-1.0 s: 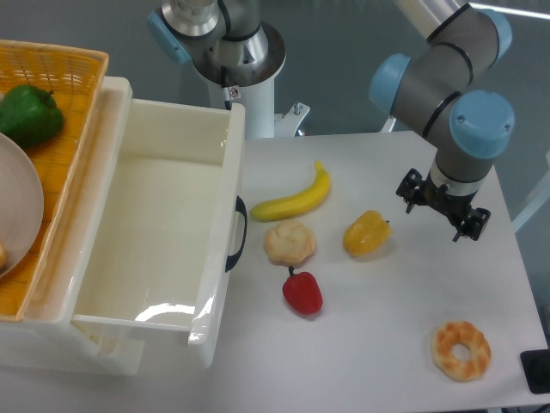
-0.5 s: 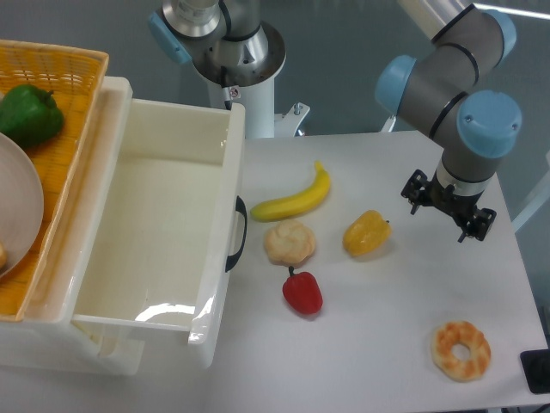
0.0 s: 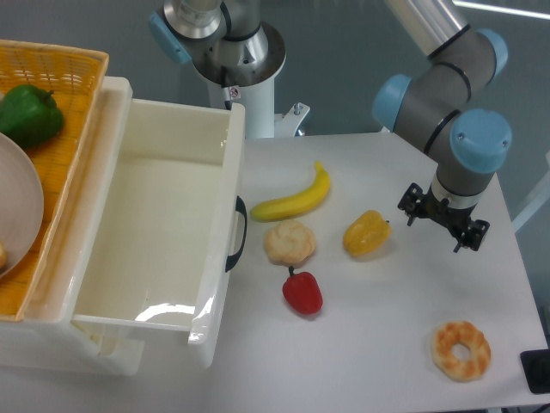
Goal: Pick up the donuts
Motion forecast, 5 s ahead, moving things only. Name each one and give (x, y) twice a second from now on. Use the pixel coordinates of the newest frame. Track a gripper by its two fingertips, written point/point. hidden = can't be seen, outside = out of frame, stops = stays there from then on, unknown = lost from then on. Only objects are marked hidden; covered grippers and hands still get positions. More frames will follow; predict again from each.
glazed orange donut: (462, 350) (462, 350) (462, 350) (462, 350) (462, 350) (462, 350) (462, 350) (460, 350) (459, 349) (455, 345) (436, 311)
gripper: (454, 248)/(411, 224) (485, 261)/(439, 243) (511, 295)/(459, 288) (521, 306)/(473, 315) (516, 313)/(479, 335) (505, 321)/(468, 342) (503, 328)/(471, 347) (493, 333)/(469, 347) (483, 339)/(466, 349) (474, 337)/(468, 339) (456, 308)/(454, 308)

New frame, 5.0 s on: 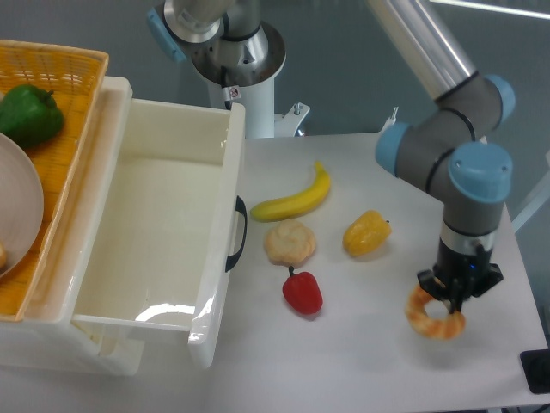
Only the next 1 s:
glazed orange donut: (436, 311) (420, 262) (434, 240)
gripper: (456, 308)/(454, 308) (436, 266)/(434, 265) (456, 246)/(453, 244)

